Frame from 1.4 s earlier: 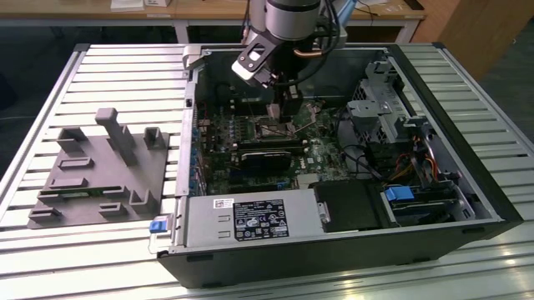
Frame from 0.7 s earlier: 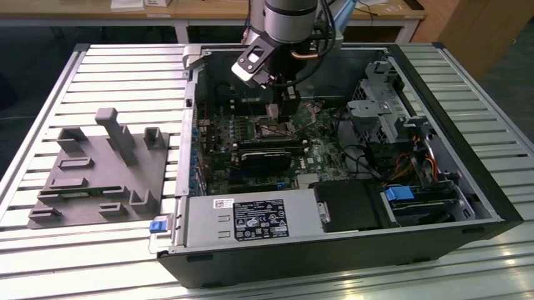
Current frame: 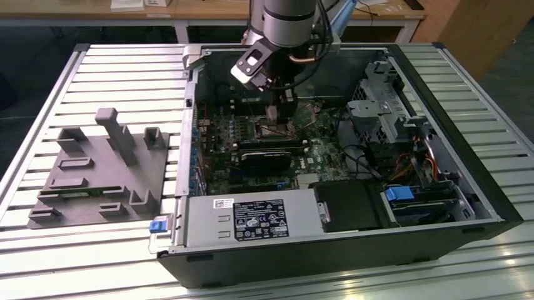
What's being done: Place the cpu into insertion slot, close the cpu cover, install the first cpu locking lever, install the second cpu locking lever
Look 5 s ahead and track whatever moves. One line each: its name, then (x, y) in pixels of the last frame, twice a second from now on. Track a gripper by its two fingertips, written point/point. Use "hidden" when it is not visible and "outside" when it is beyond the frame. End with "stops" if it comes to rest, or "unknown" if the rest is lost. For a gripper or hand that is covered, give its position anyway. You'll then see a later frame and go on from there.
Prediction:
silver CPU chip: (277, 112) (277, 114) (276, 116) (275, 118) (274, 120) (274, 121) (274, 123) stops
gripper: (281, 128)/(278, 113) (281, 129)/(277, 114) (280, 130)/(276, 115) (278, 131)/(274, 116) (276, 134)/(273, 119) (276, 135)/(273, 121) (276, 136)/(273, 122) stops

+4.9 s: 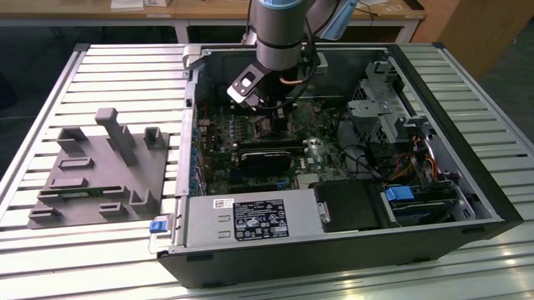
gripper: (275, 139)/(272, 125) (275, 140)/(272, 125) (275, 140)/(272, 126) (275, 140)/(272, 125) (275, 141)/(272, 124) (275, 141)/(272, 123) (275, 139)/(272, 122) (275, 135)/(273, 124) (274, 131)/(274, 128) stops

